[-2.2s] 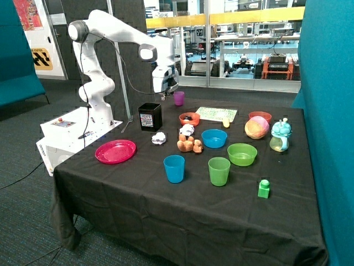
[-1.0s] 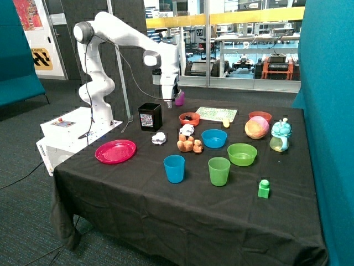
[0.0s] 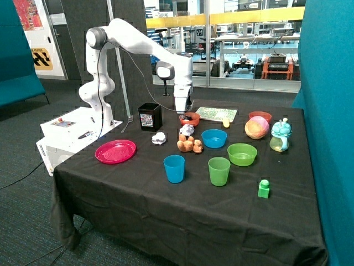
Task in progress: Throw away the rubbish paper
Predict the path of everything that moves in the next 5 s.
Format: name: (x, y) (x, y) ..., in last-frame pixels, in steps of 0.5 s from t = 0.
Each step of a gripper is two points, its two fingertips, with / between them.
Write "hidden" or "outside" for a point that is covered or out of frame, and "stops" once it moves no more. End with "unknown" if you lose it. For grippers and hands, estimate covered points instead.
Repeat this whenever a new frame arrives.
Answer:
gripper: (183, 118)/(186, 113) (185, 122)/(188, 116) (185, 126)/(187, 120) (183, 130)/(187, 123) (184, 132)/(188, 125) (184, 133)/(188, 127) (186, 135)/(190, 128) (187, 133)/(191, 128) (187, 133)/(190, 129) (187, 131)/(188, 130) (186, 126)/(186, 124)

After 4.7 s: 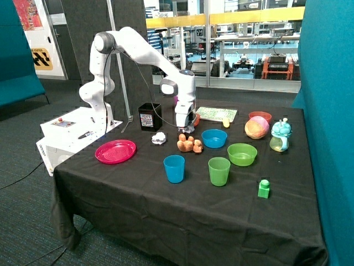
crumpled white paper ball: (187, 128) (183, 120) (176, 109) (168, 100) (160, 97) (153, 98) (148, 100) (146, 102) (146, 102) hidden hidden
gripper: (187, 130)/(188, 128) (184, 122)/(185, 121) (178, 111)/(179, 110) (169, 101)/(169, 100) (160, 98)/(161, 97) (153, 100)/(154, 99) (148, 102)/(149, 101) (146, 104)/(147, 103) (146, 104)/(148, 102) (145, 105)/(148, 101) (147, 104)/(151, 100)

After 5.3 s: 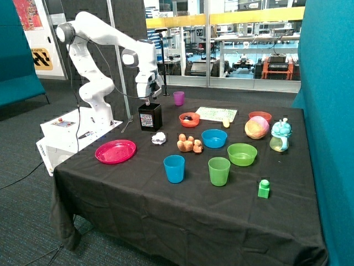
gripper: (149, 105)/(155, 100) (147, 110)/(156, 105) (148, 117)/(159, 113) (151, 122)/(161, 117) (151, 128)/(162, 122) (152, 133)/(163, 126) (152, 137)/(163, 131) (152, 139)/(163, 133) (154, 141)/(165, 134) (158, 141)/(167, 135) (160, 140)/(167, 136)

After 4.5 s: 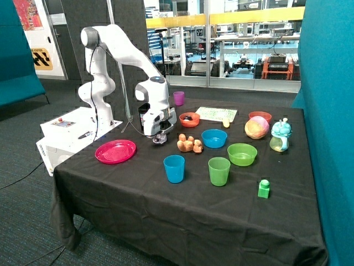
crumpled white paper ball: (160, 139) (160, 137) (161, 136) (161, 132) (161, 120) (159, 110) (156, 103) (152, 101) (149, 102) (148, 104) hidden
gripper: (158, 141)/(167, 135) (160, 140)/(167, 136) (162, 139)/(164, 138) (162, 133)/(164, 132) (162, 121)/(164, 120) (161, 111)/(162, 110) (157, 105)/(158, 104) (153, 102)/(154, 101) (151, 104)/(151, 103) (149, 107)/(150, 106) (148, 108)/(150, 106)

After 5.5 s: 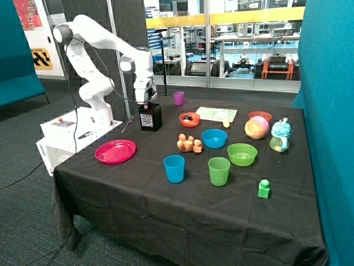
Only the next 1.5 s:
gripper: (147, 108)/(150, 105) (147, 105)/(151, 101) stops

